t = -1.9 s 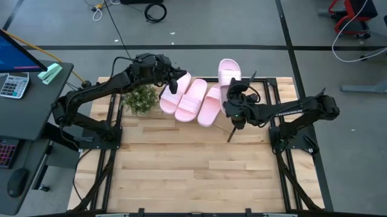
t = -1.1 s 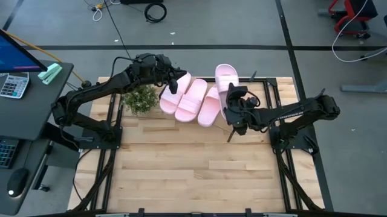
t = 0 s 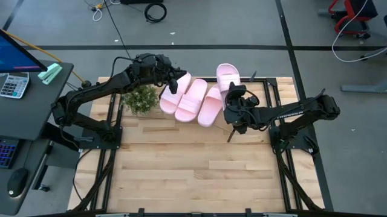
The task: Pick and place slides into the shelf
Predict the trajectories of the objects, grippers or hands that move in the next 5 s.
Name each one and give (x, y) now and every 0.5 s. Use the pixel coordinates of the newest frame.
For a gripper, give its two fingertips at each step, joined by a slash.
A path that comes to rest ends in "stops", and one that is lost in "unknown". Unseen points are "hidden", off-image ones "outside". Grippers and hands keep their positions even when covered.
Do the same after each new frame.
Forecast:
pink slide sandal: (229, 92) (229, 92) (228, 93) (227, 95) (225, 96) (223, 96) (221, 96) (219, 97) (218, 97) (217, 98) (215, 94)
robot's left gripper: (187, 72)/(187, 72) (186, 72)/(187, 73) (186, 73)/(186, 74) (193, 77)/(193, 77) (204, 77)/(204, 79) (209, 81)/(210, 84) (207, 81)/(209, 84) (206, 79)/(208, 81) (206, 78)/(208, 79) stops
robot's right gripper: (233, 81)/(233, 82) (233, 82)/(233, 82) (233, 83)/(232, 83) (232, 84)/(232, 84) (229, 88)/(229, 88) (227, 87)/(227, 87) (225, 87)/(225, 87) (223, 87)/(223, 87) (220, 87)/(220, 88) (215, 89)/(215, 91) (208, 91)/(209, 96)

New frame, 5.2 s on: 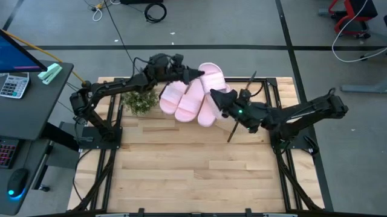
pink slide sandal: (214, 92) (211, 102) (208, 112) (205, 118) (204, 119) (206, 117) (214, 110) (222, 107) (225, 108) stops
robot's left gripper: (204, 72)/(205, 72) (201, 79)/(200, 79) (202, 92)/(202, 93) (204, 95)/(203, 96) (203, 97)/(203, 98) (203, 98)/(203, 99) (203, 87)/(202, 89) (199, 78)/(199, 80) (197, 74)/(196, 76) stops
robot's right gripper: (211, 89)/(211, 93) (221, 96)/(222, 96) (222, 97)/(225, 96) (215, 96)/(217, 93) (212, 97)/(213, 94) (205, 100)/(205, 98) (214, 91)/(215, 90) (223, 90)/(224, 89) (232, 89)/(233, 88) stops

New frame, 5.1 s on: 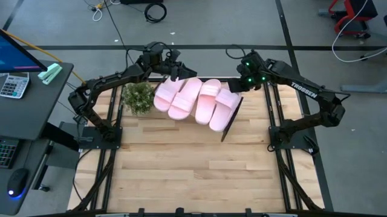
robot's right gripper: (230, 90)/(231, 90) (227, 87)/(228, 87) (231, 92)/(234, 92) (230, 93)/(235, 91) (231, 92)/(234, 89) (229, 93)/(233, 89) (228, 91)/(235, 87) (227, 90)/(234, 85) (228, 88)/(234, 84) (234, 89)/(239, 86) (234, 89)/(239, 87)

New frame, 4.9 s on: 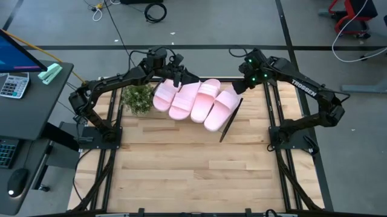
robot's left gripper: (199, 79)/(199, 81) (199, 79)/(199, 81) (199, 79)/(199, 81) (199, 79)/(199, 81) (199, 79)/(199, 81) (200, 86)/(200, 87) (184, 93)/(185, 94) (172, 100)/(172, 100) (158, 104)/(158, 105) (149, 108)/(149, 108) (145, 110)/(145, 111)
robot's right gripper: (234, 89)/(239, 87) (232, 91)/(235, 90) (231, 88)/(231, 88) (231, 89)/(235, 87) (233, 87)/(237, 85) (240, 96)/(240, 95) (236, 101)/(236, 101) (236, 105)/(236, 105) stops

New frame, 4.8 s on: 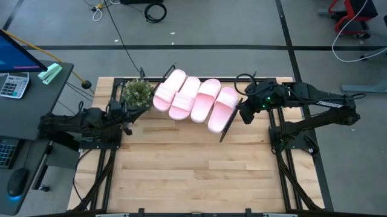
robot's left gripper: (146, 109)/(146, 109) (146, 112)/(146, 112) (147, 113)/(147, 113) (148, 115)/(148, 115) (151, 129)/(151, 129) (151, 133)/(151, 134) stops
robot's right gripper: (236, 107)/(236, 107) (236, 107)/(236, 107) (236, 107)/(236, 107) (236, 107)/(236, 107) (236, 106)/(236, 106) (238, 107)/(238, 107) (243, 108)/(243, 108) (242, 115)/(242, 115) (250, 112)/(250, 112) (251, 124)/(251, 124) (249, 129)/(249, 129)

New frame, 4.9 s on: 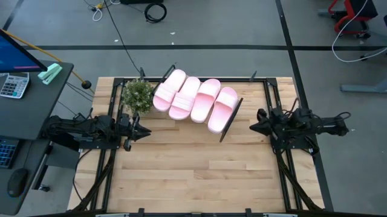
robot's right gripper: (251, 127)/(251, 127) (245, 131)/(245, 131) (242, 131)/(242, 131) stops

